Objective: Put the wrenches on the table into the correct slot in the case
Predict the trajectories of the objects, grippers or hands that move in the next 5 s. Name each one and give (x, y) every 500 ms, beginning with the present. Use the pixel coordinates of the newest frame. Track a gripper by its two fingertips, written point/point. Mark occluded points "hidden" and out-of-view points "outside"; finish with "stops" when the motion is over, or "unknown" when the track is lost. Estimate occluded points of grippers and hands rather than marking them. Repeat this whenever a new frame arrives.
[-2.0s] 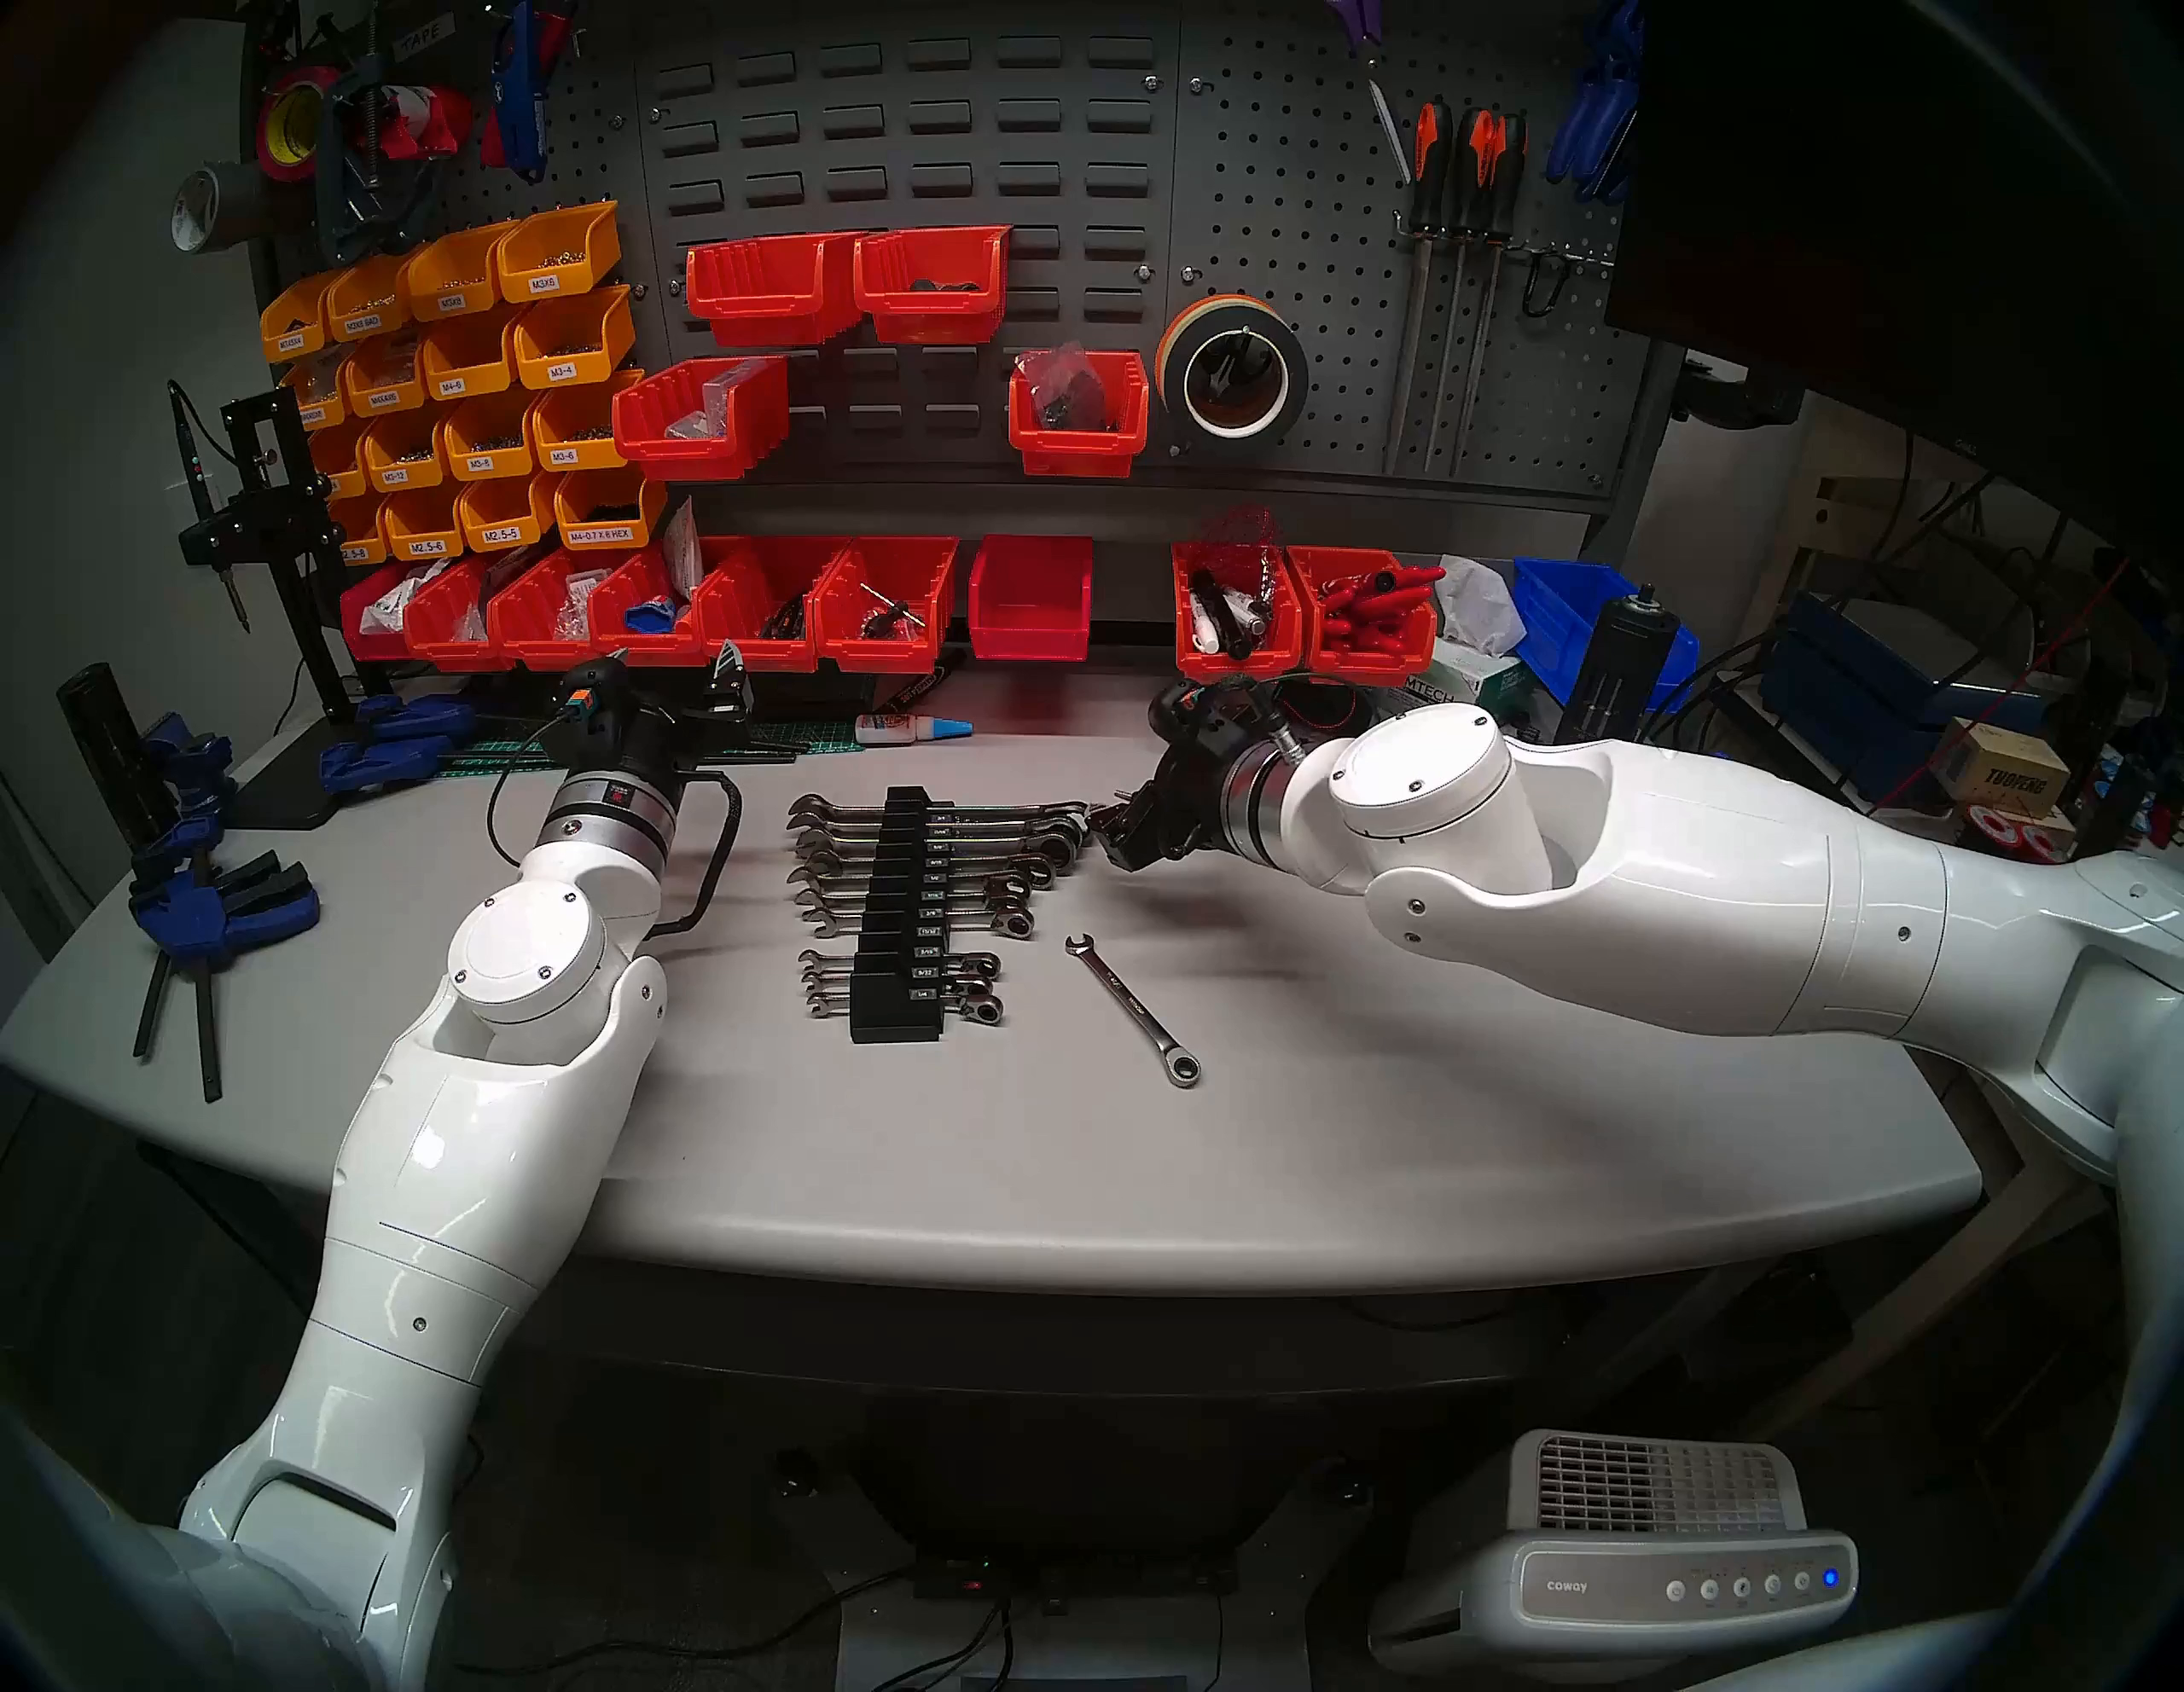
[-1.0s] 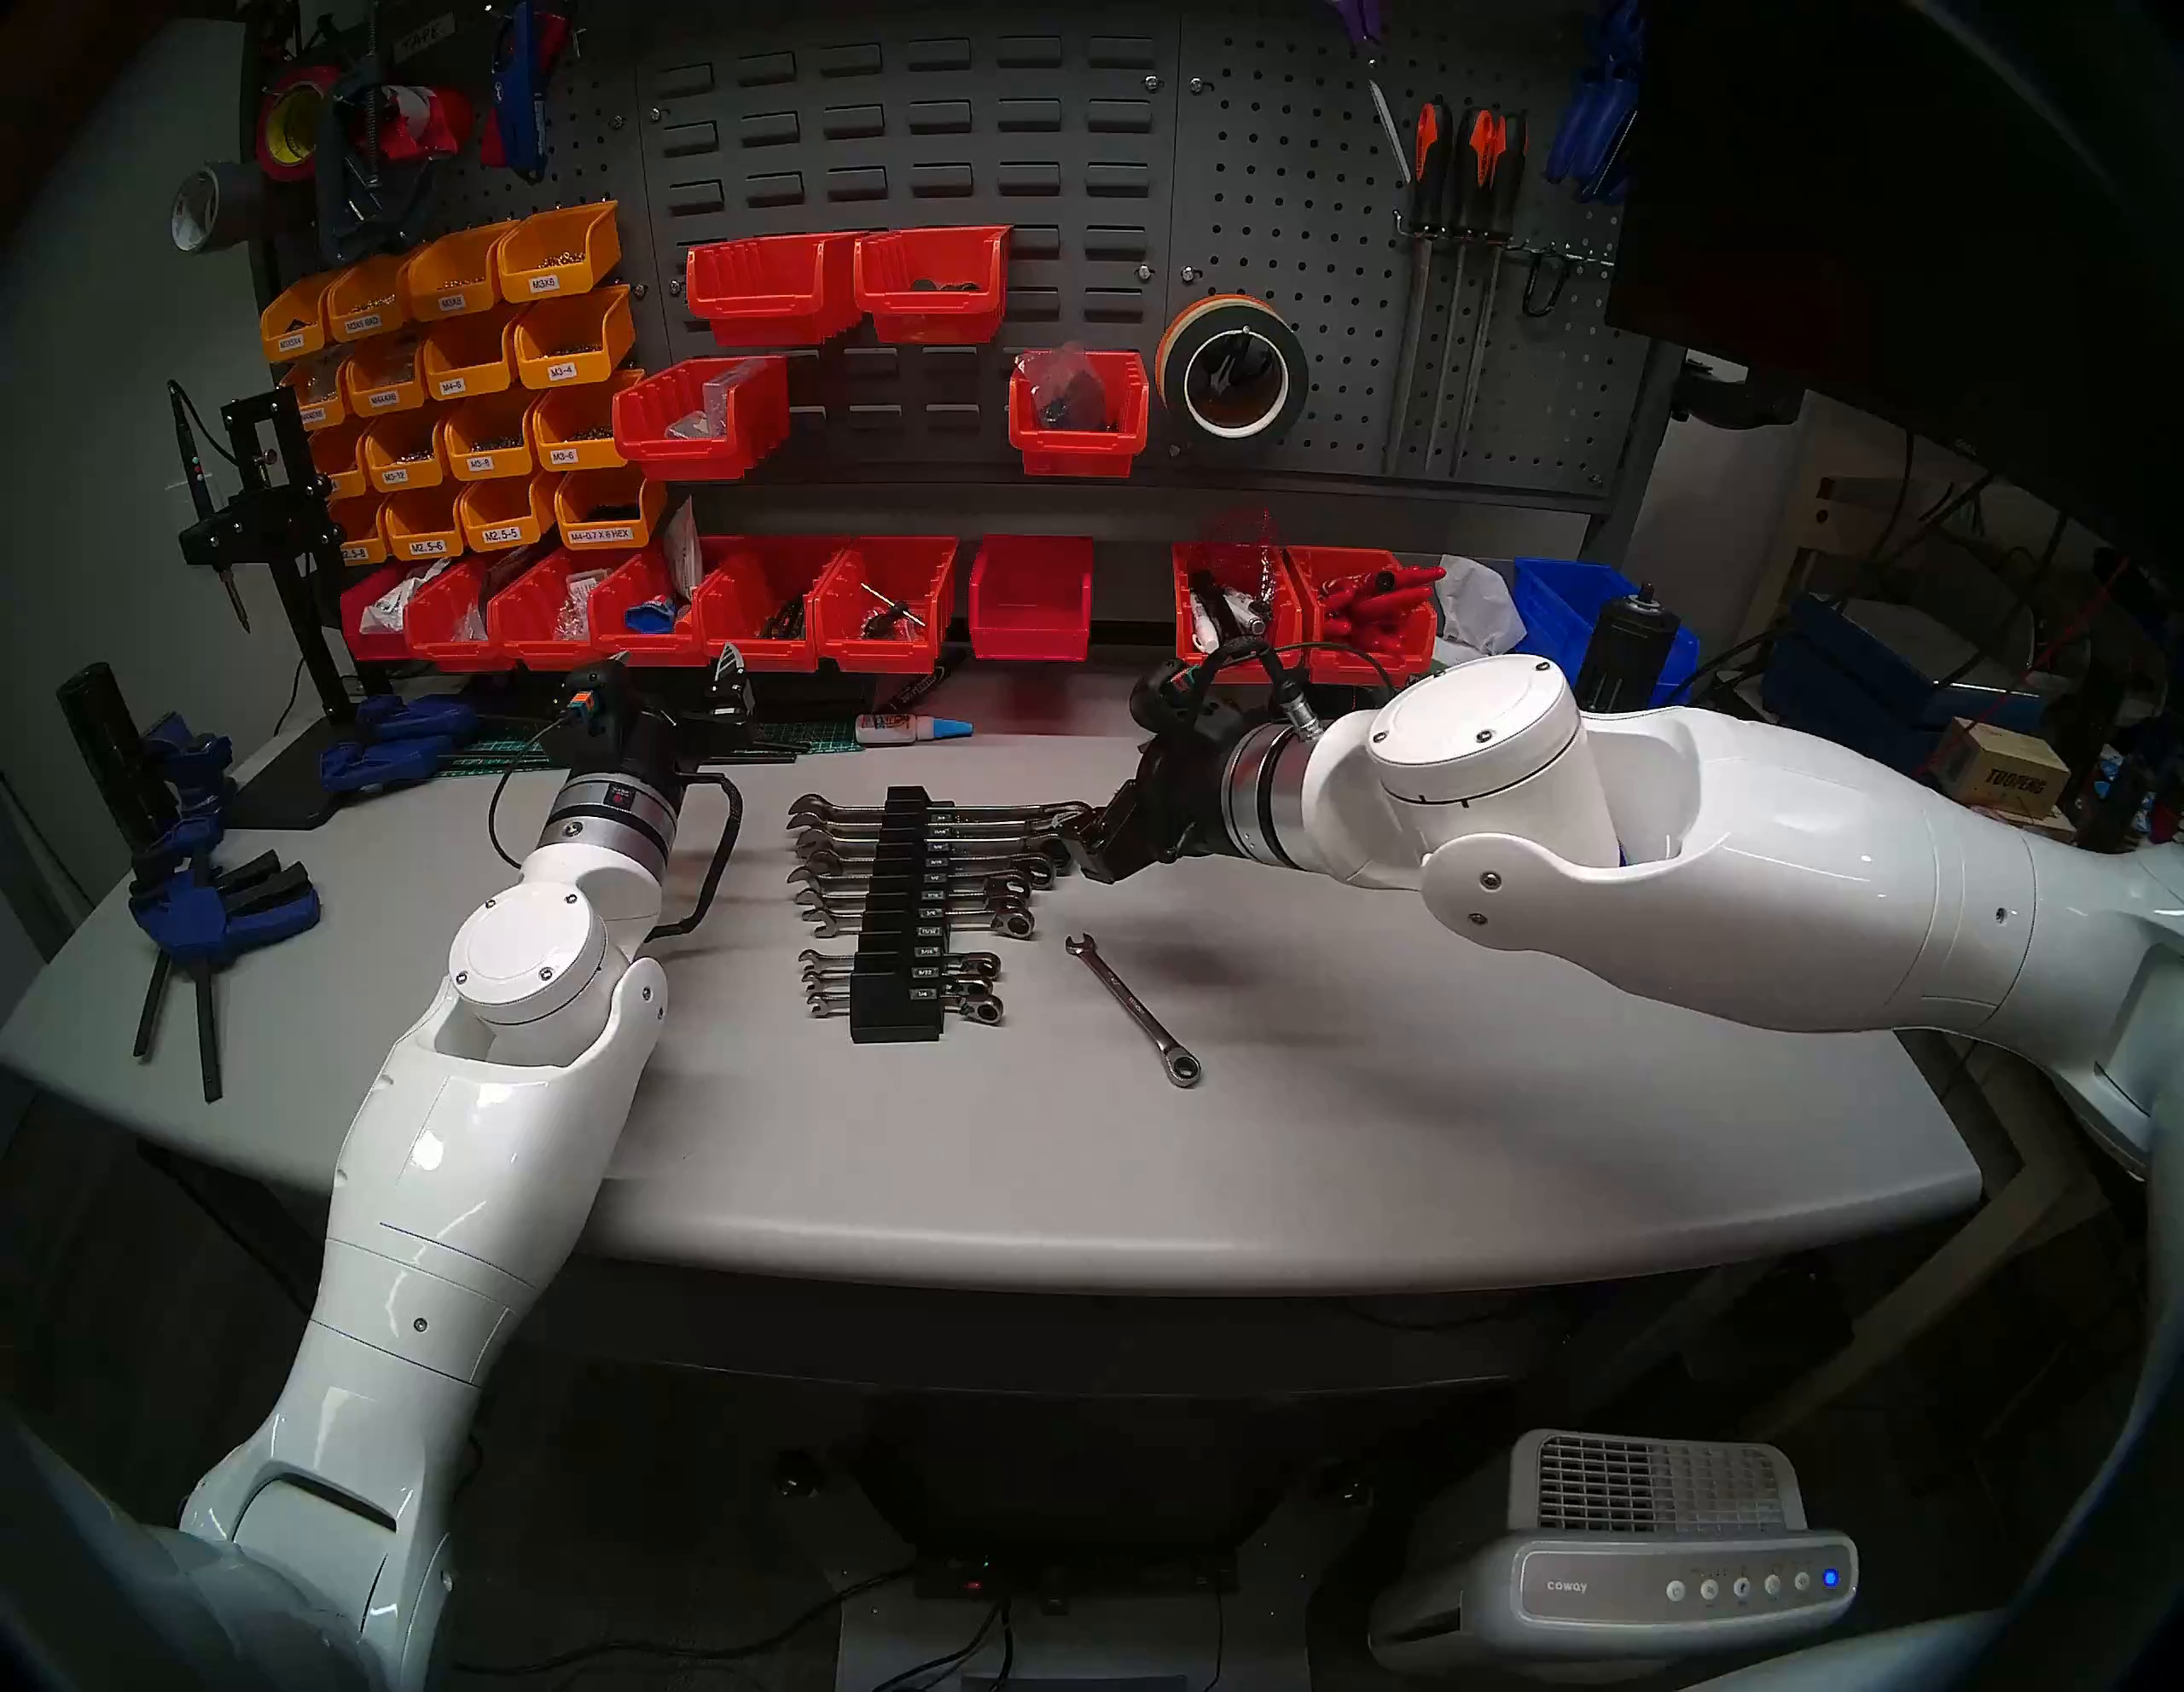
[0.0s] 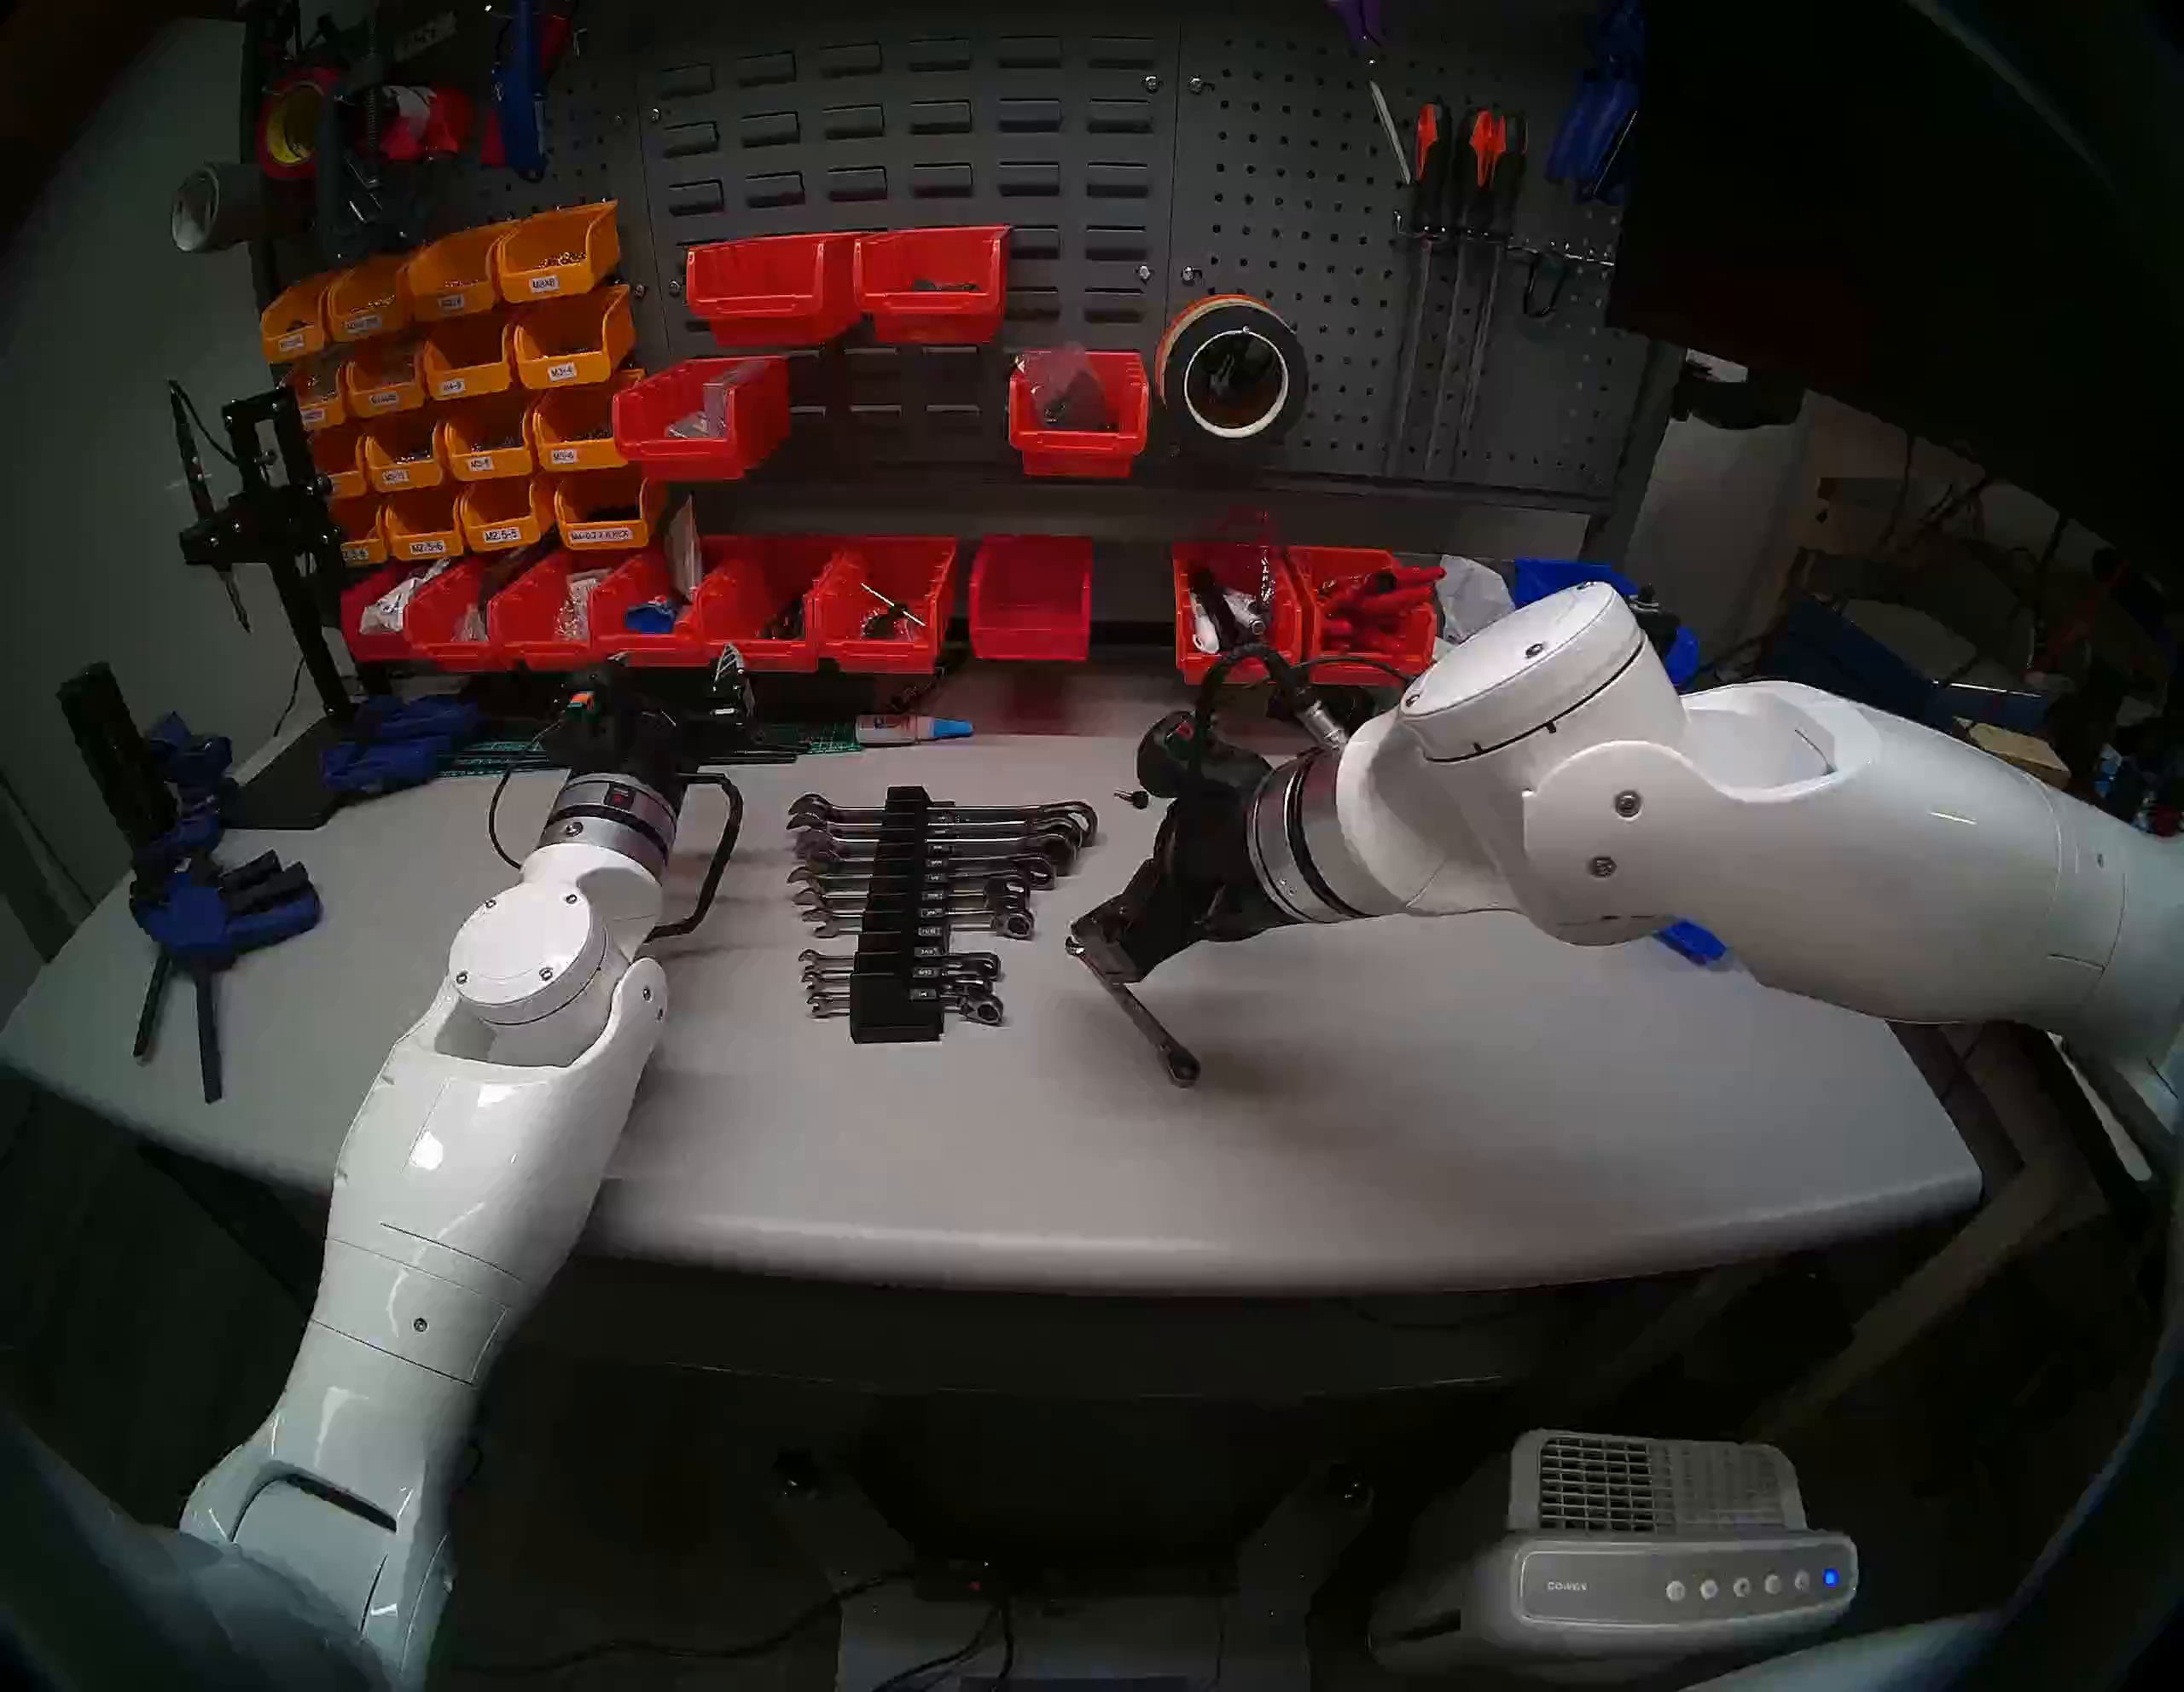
robot's right gripper: (1203, 842)/(1118, 920) (1225, 875)/(1141, 956) (1210, 854)/(1124, 936) (1180, 813)/(1089, 888) (1171, 823)/(1081, 899) (1180, 854)/(1093, 930) (1186, 897)/(1106, 973) (1202, 935)/(1128, 1014) (1222, 928)/(1154, 1004) (1247, 912)/(1182, 984) (1256, 931)/(1194, 1007)

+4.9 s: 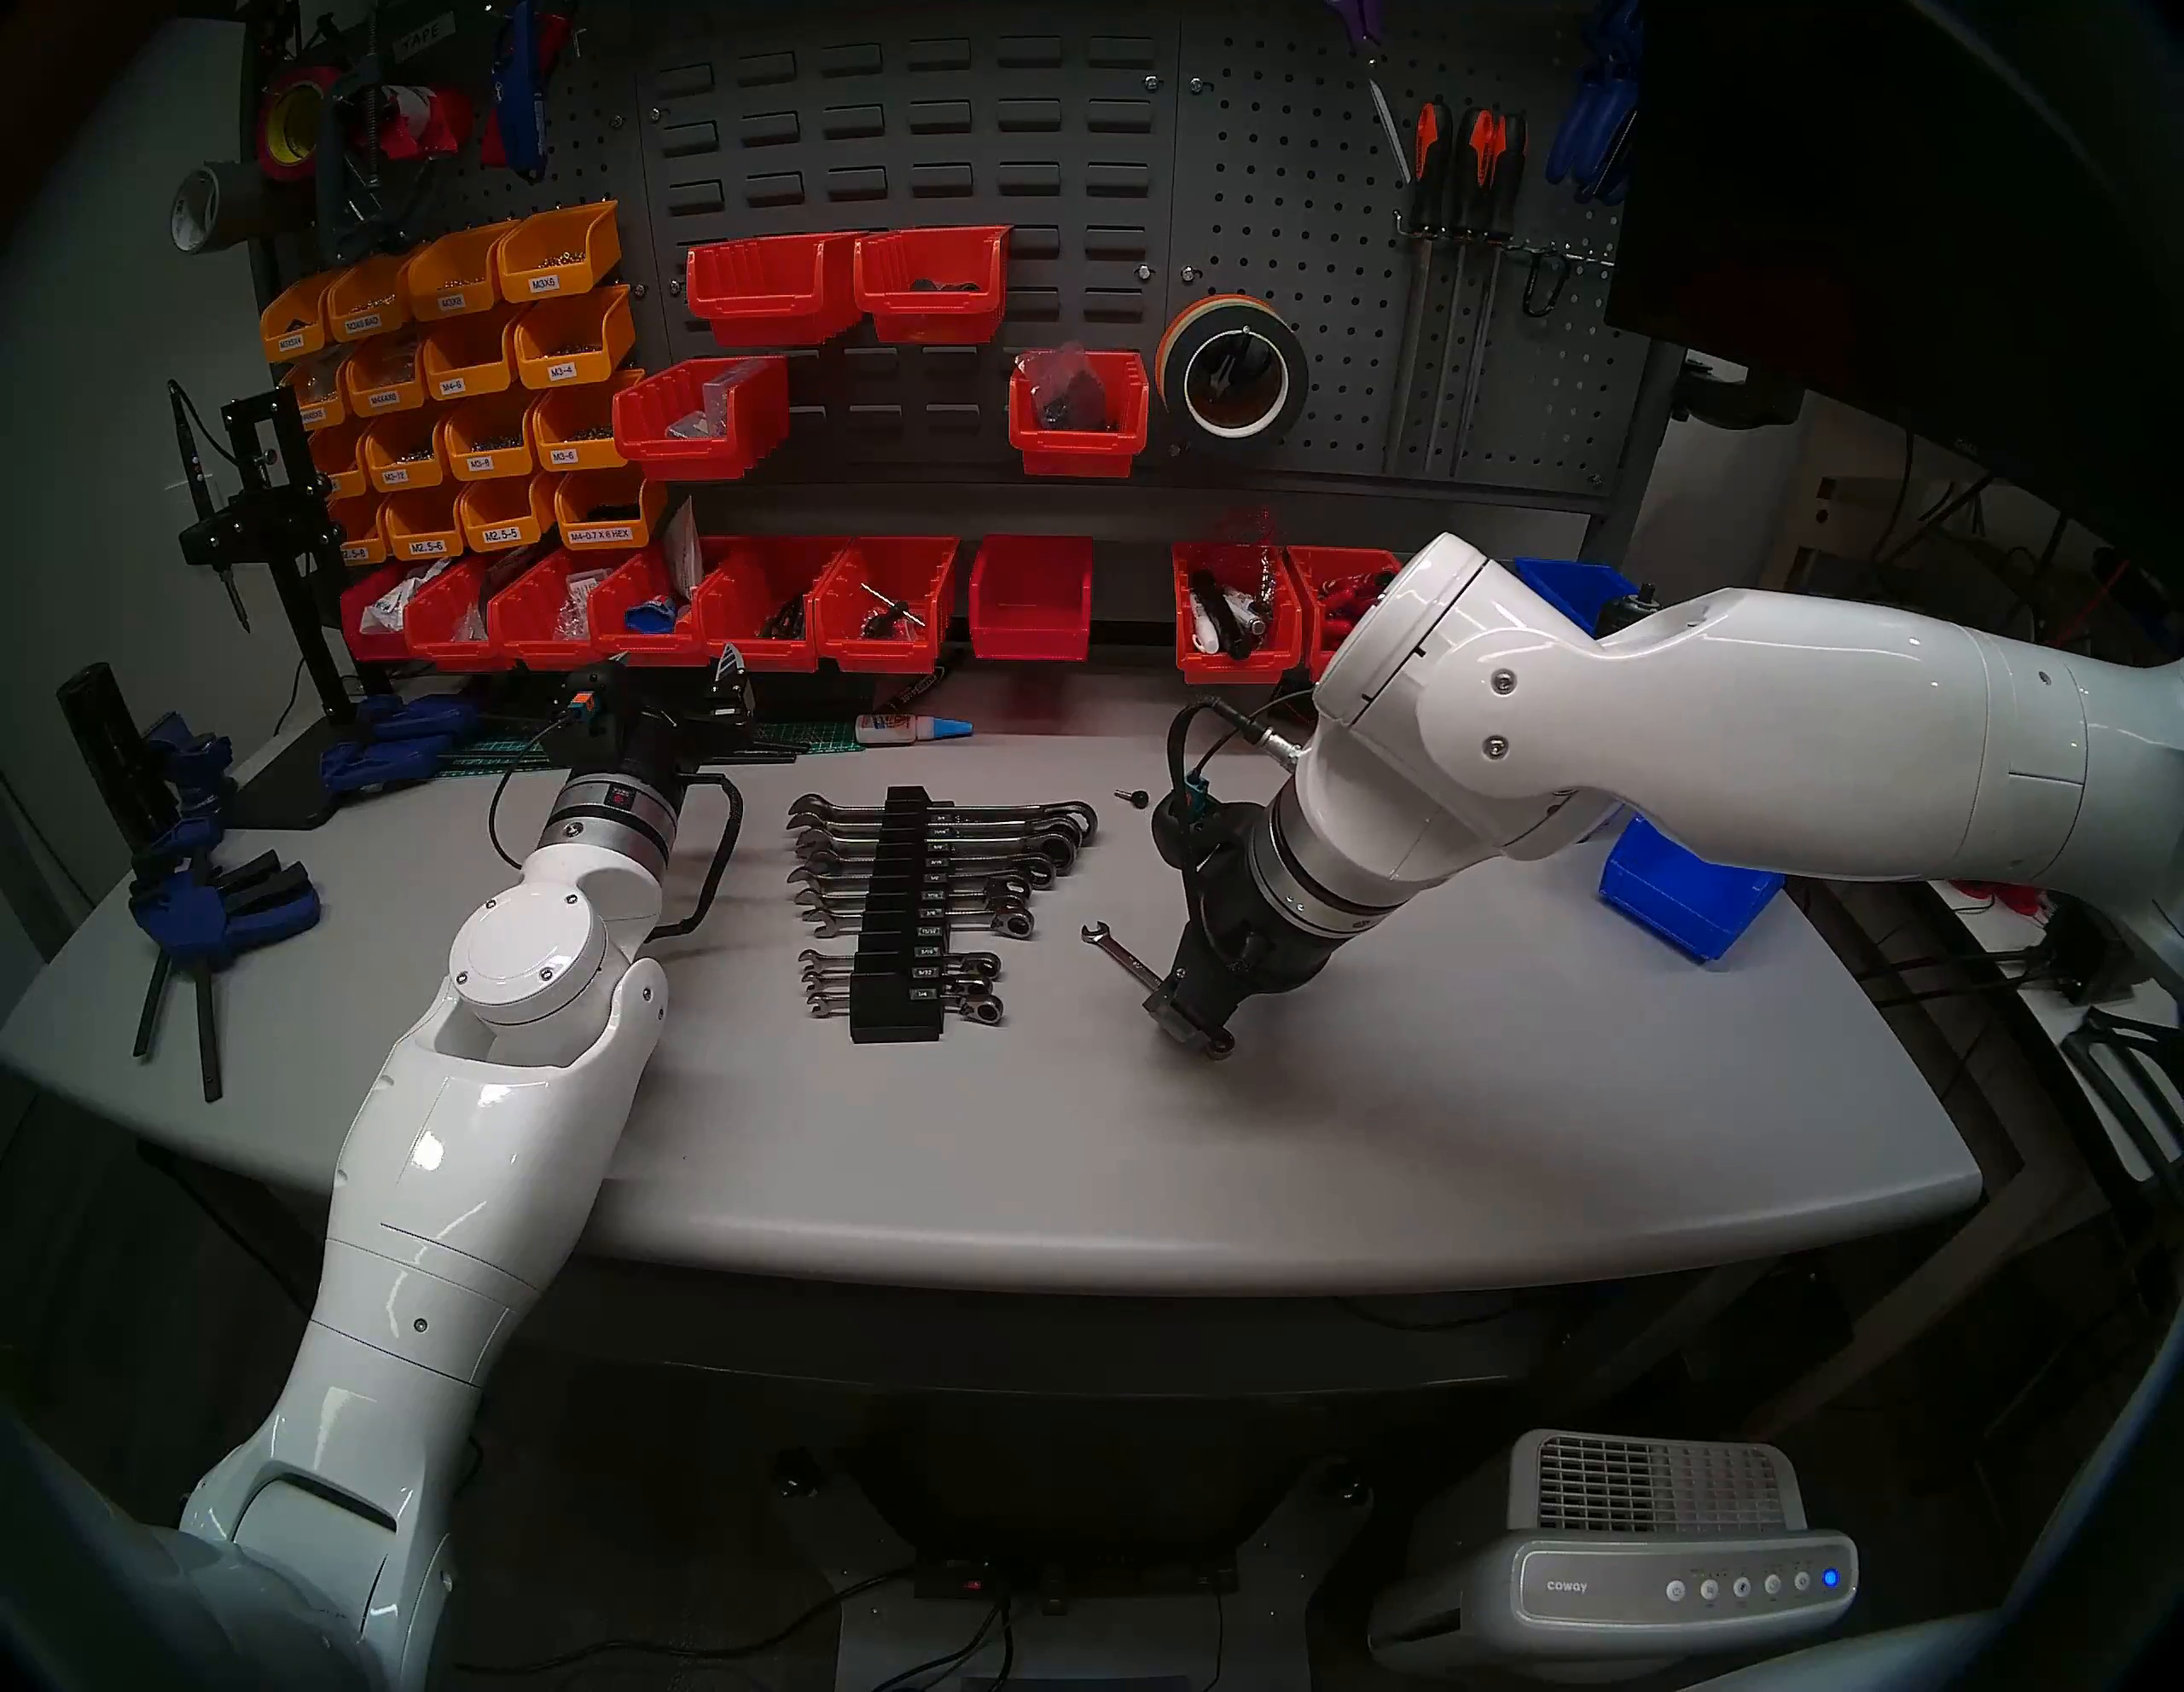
silver ratcheting combination wrench: (1157, 989) (1157, 989) (1157, 989) (1167, 981) (1177, 972) (1181, 969) (1181, 969) (1181, 969) (1175, 963) (1166, 954) (1147, 940)
robot's right gripper: (1256, 926)/(1193, 1000) (1265, 935)/(1205, 1014) (1262, 918)/(1207, 997) (1282, 900)/(1228, 982) (1286, 896)/(1233, 975) (1277, 906)/(1231, 976) (1252, 926)/(1219, 981) (1246, 934)/(1218, 983) (1237, 943)/(1224, 968) (1235, 951)/(1233, 954) (1201, 924)/(1200, 927)

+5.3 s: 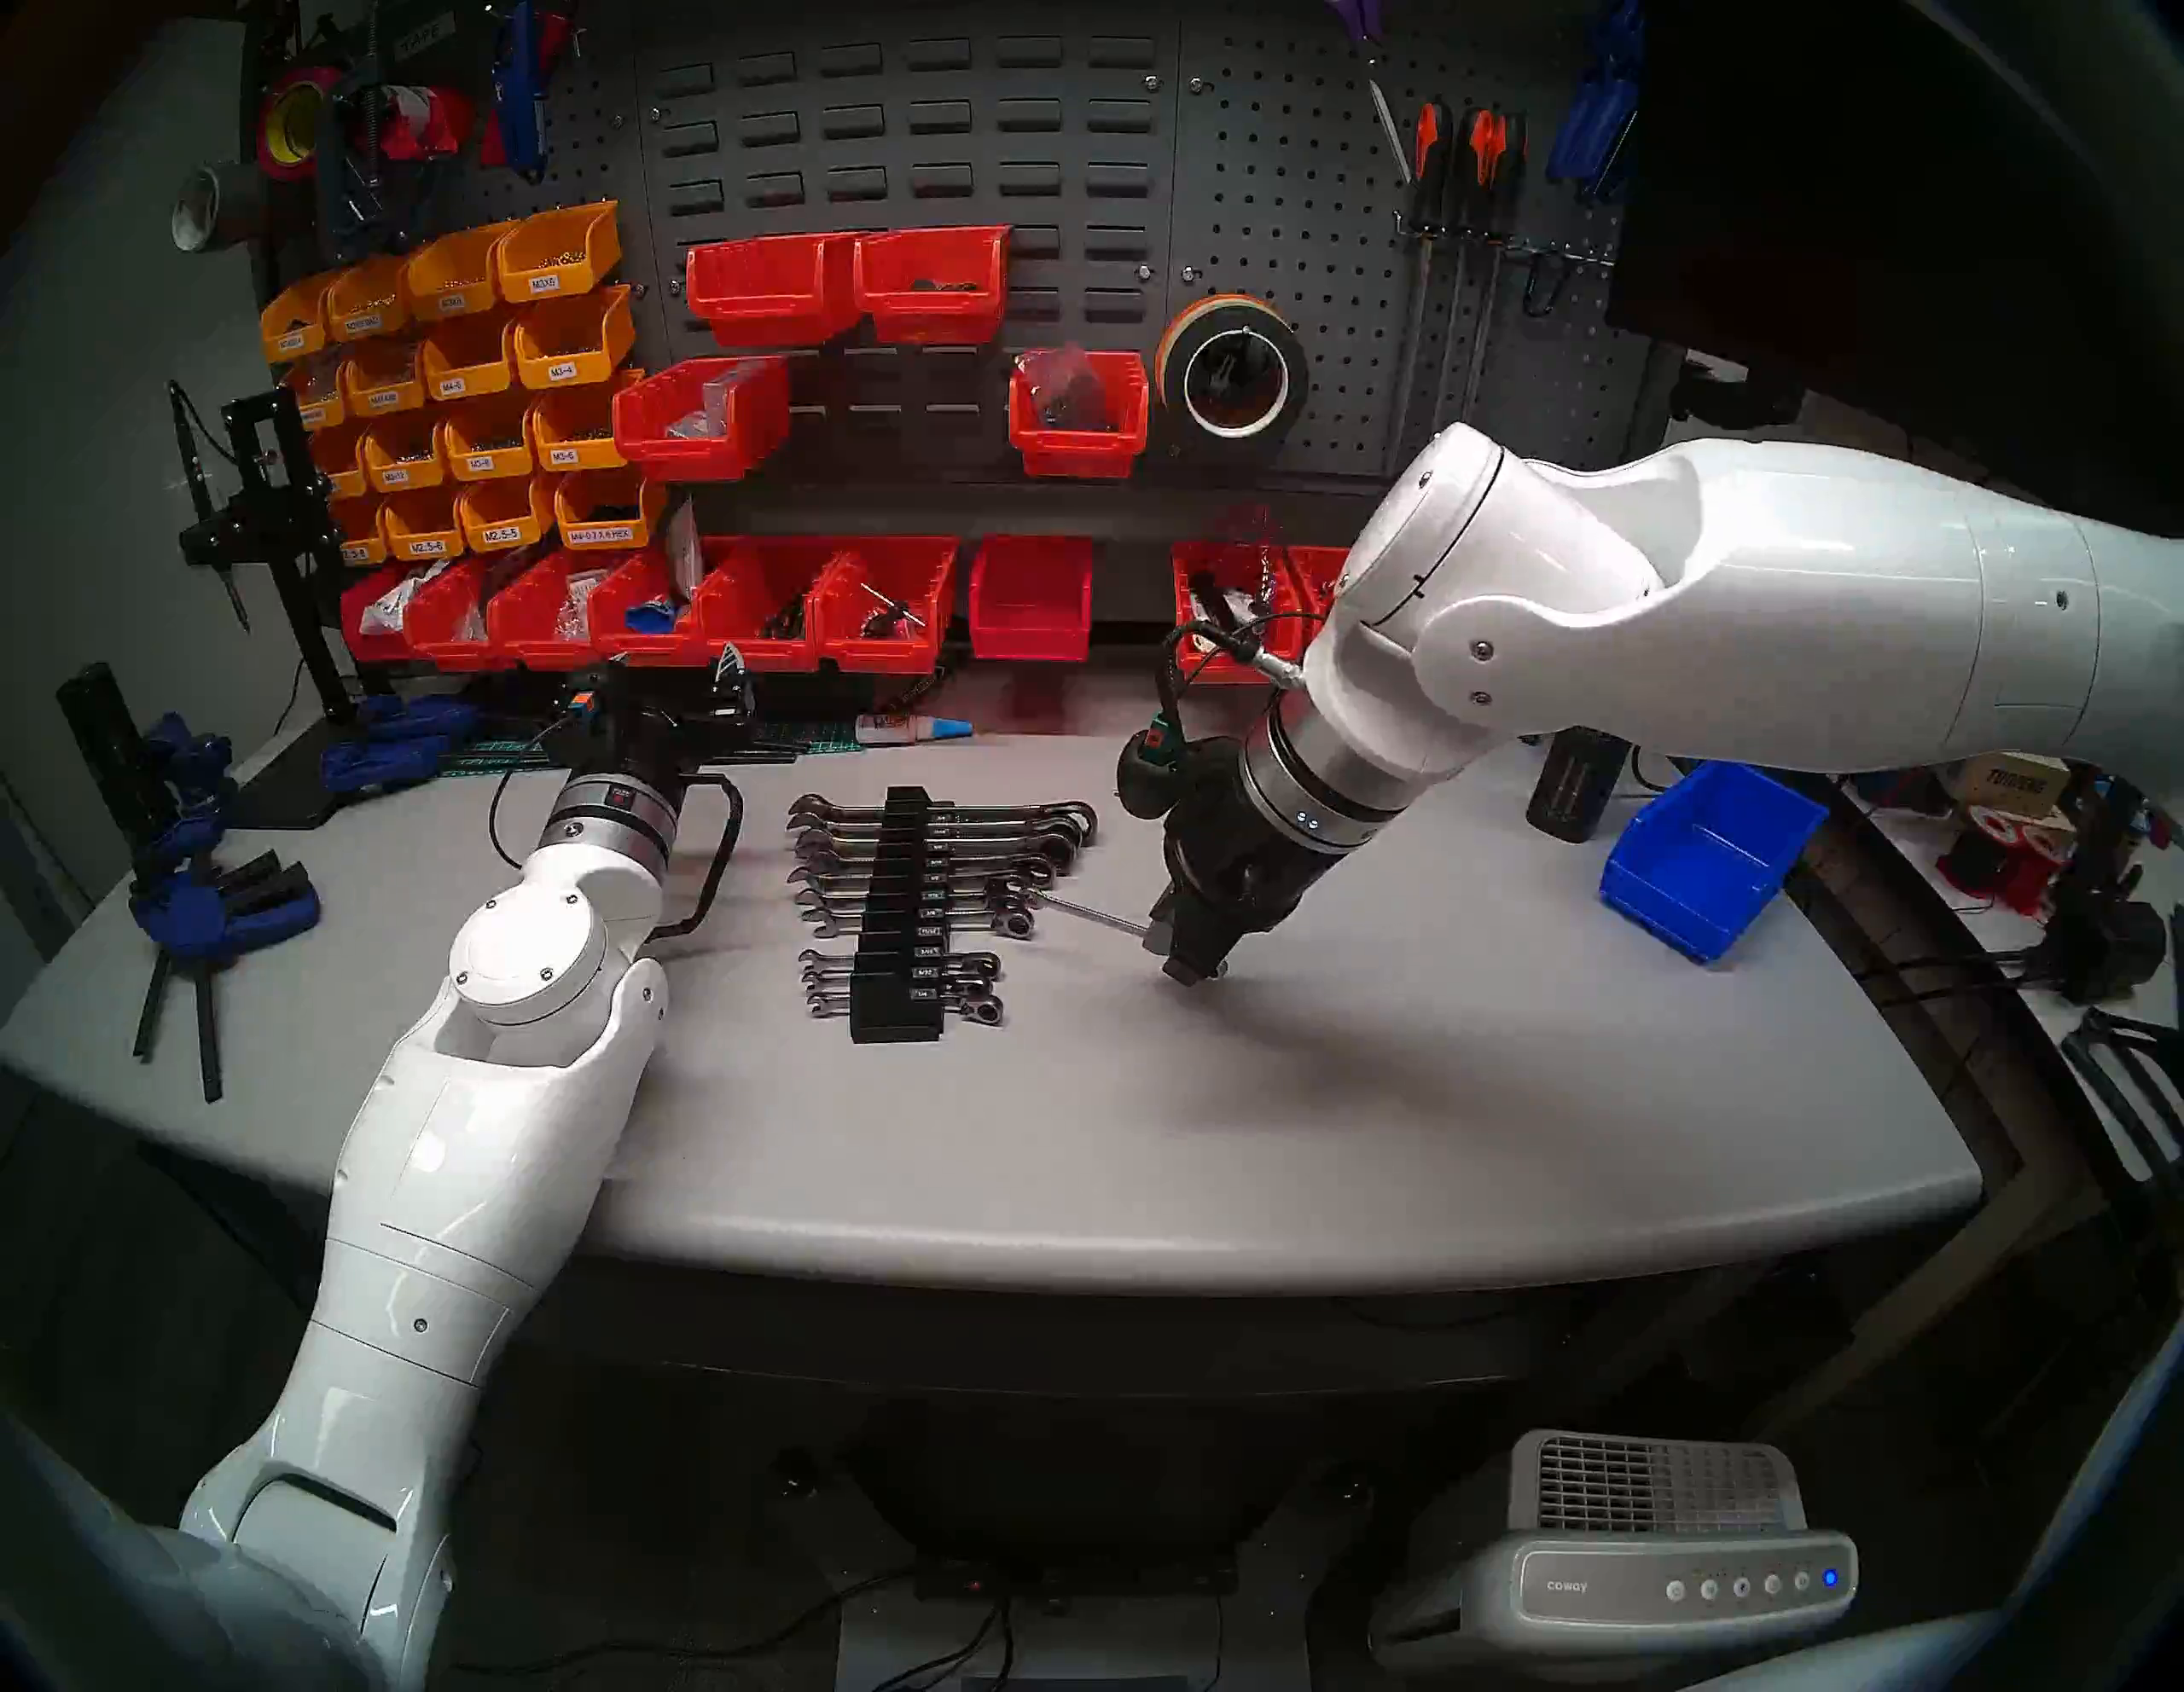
silver ratcheting combination wrench: (1126, 928) (1116, 911) (1099, 901) (1071, 894) (1041, 884) (1007, 870) (984, 868) (960, 867) (932, 877) (919, 890) (923, 894)
robot's right gripper: (1186, 917)/(1185, 920) (1180, 902)/(1179, 905) (1164, 888)/(1164, 891) (1140, 879)/(1139, 881) (1115, 863)/(1114, 866) (1087, 844)/(1087, 847) (1053, 837)/(1054, 840) (1034, 834)/(1035, 837) (997, 849)/(998, 851) (986, 865)/(986, 867) (992, 866)/(992, 868)

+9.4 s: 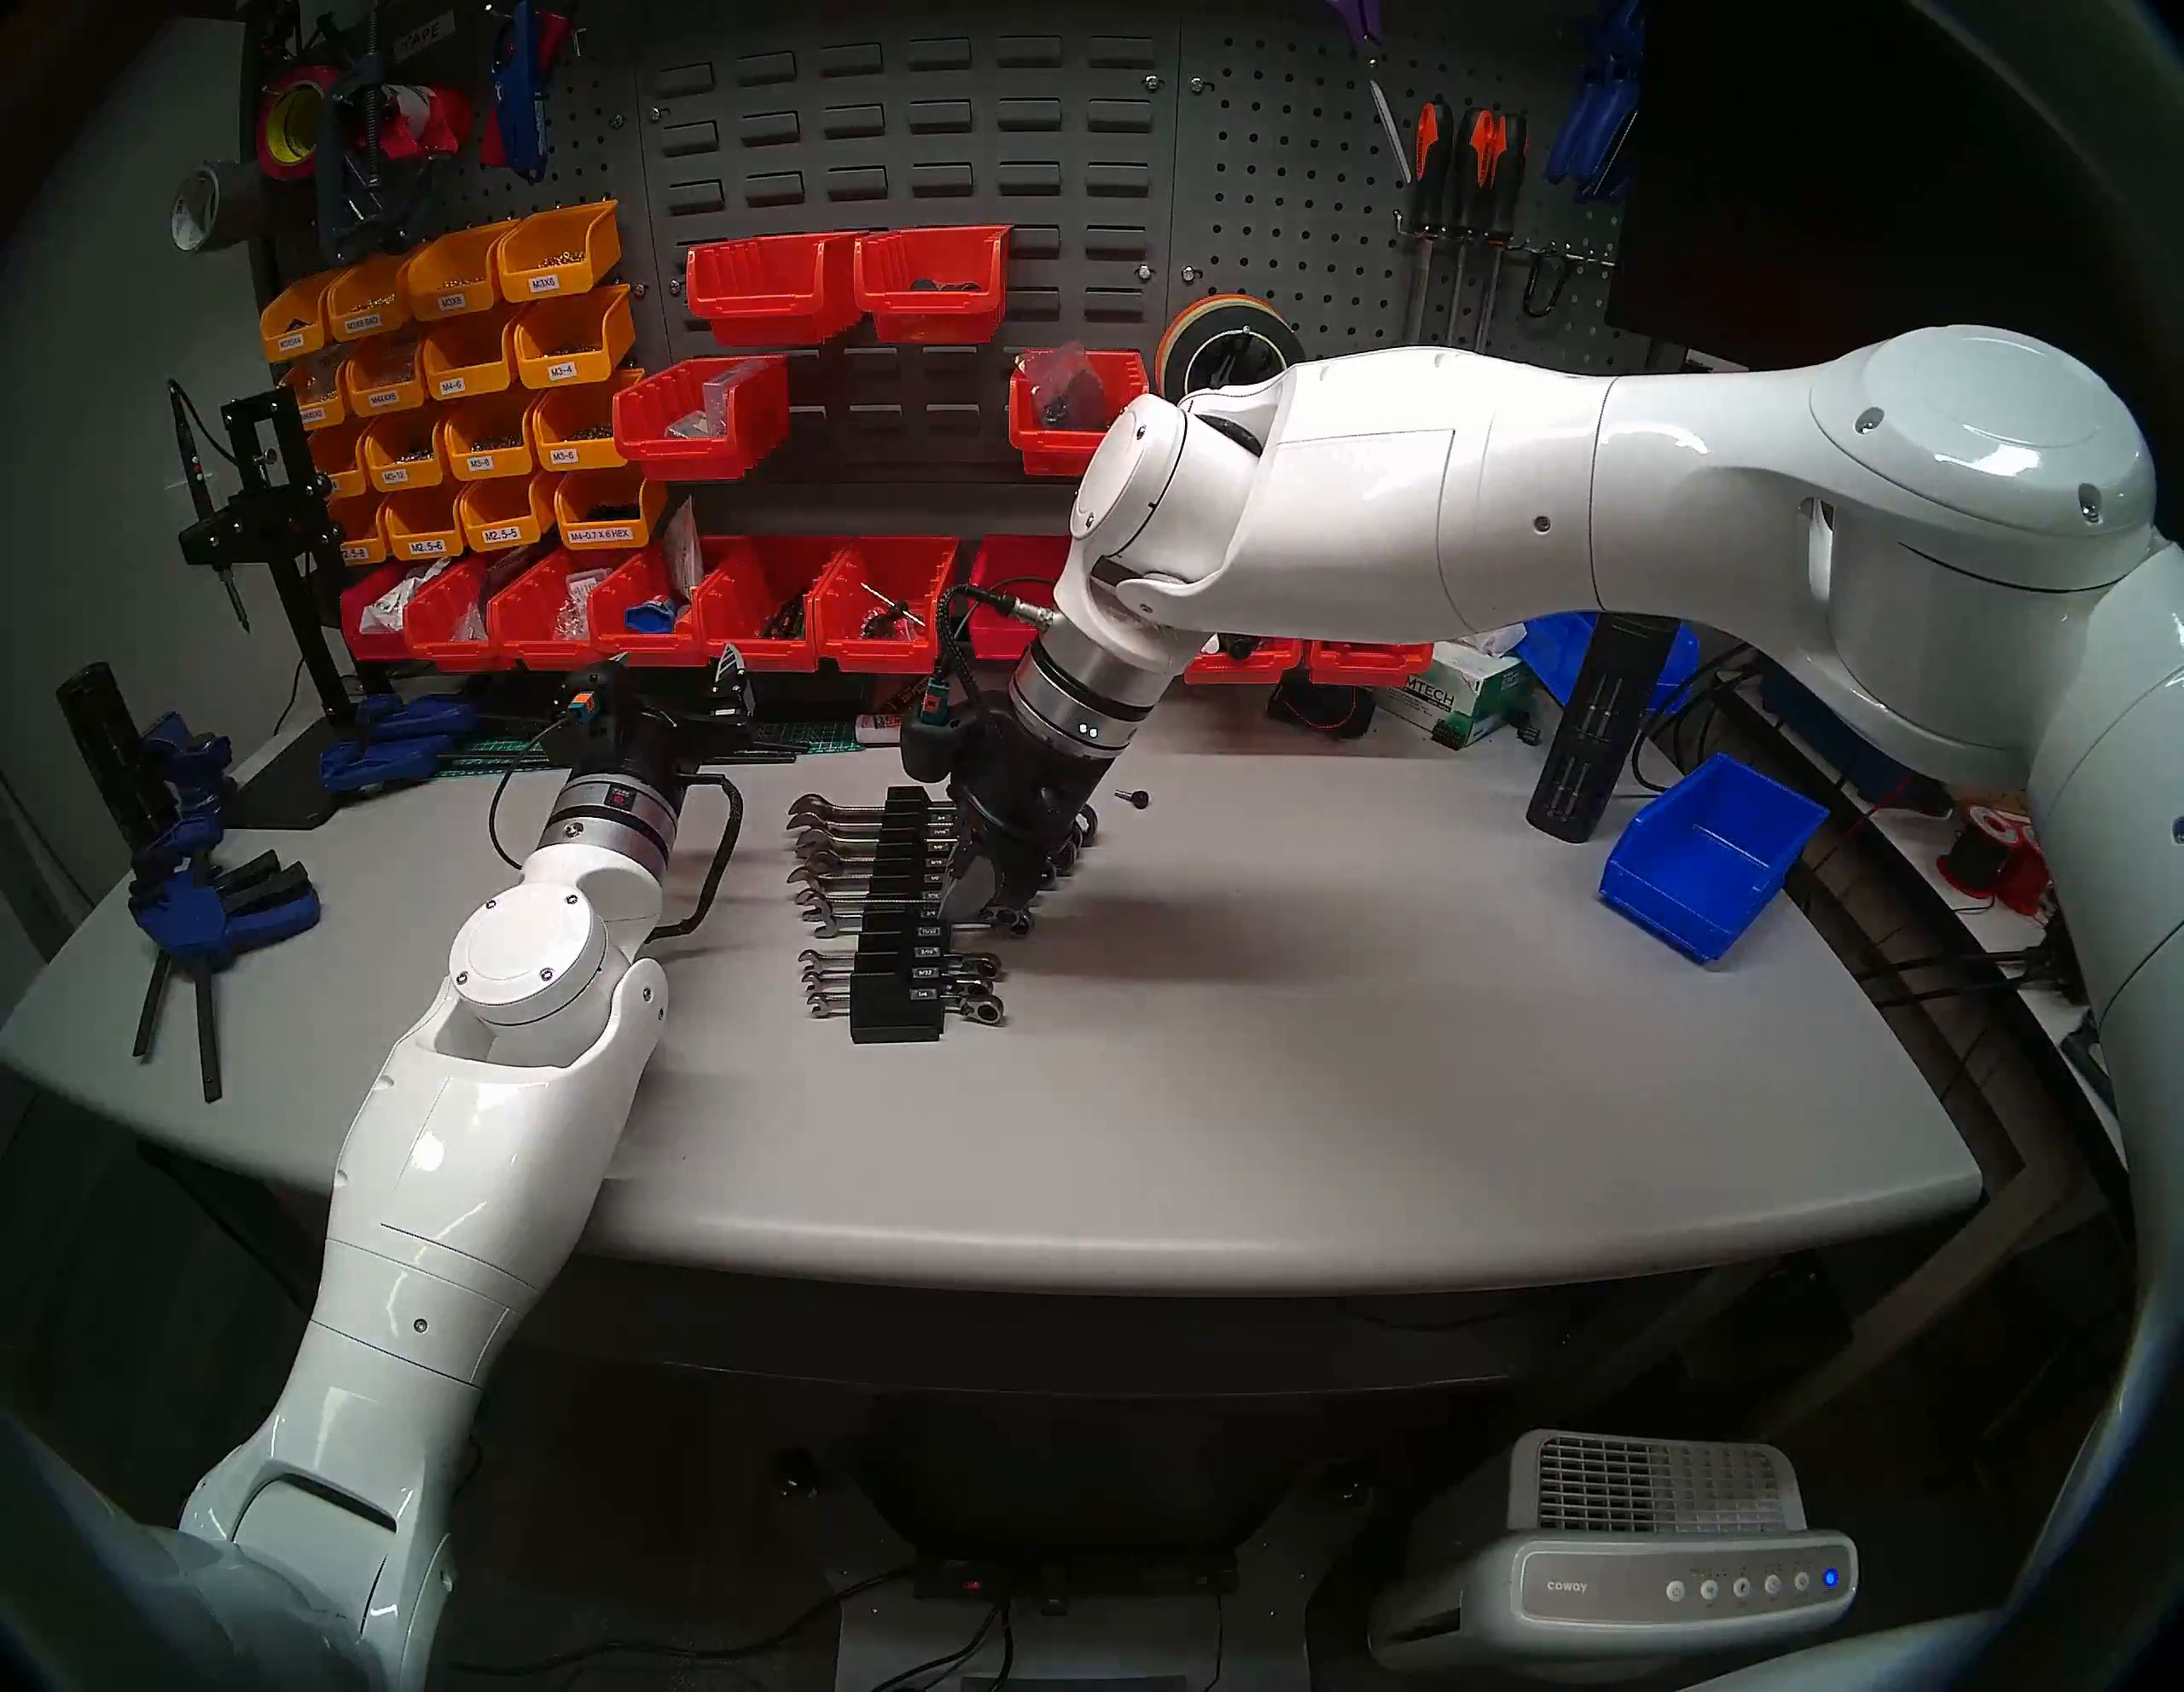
robot's right gripper: (977, 878)/(977, 880) (982, 884)/(982, 886) (985, 880)/(985, 882) (985, 868)/(986, 883) (981, 867)/(982, 882) (995, 871)/(996, 880) (1023, 832)/(1023, 839) (1037, 784)/(1034, 795) (1067, 768)/(1060, 784) (1101, 729)/(1075, 766) (1143, 699)/(1072, 783)

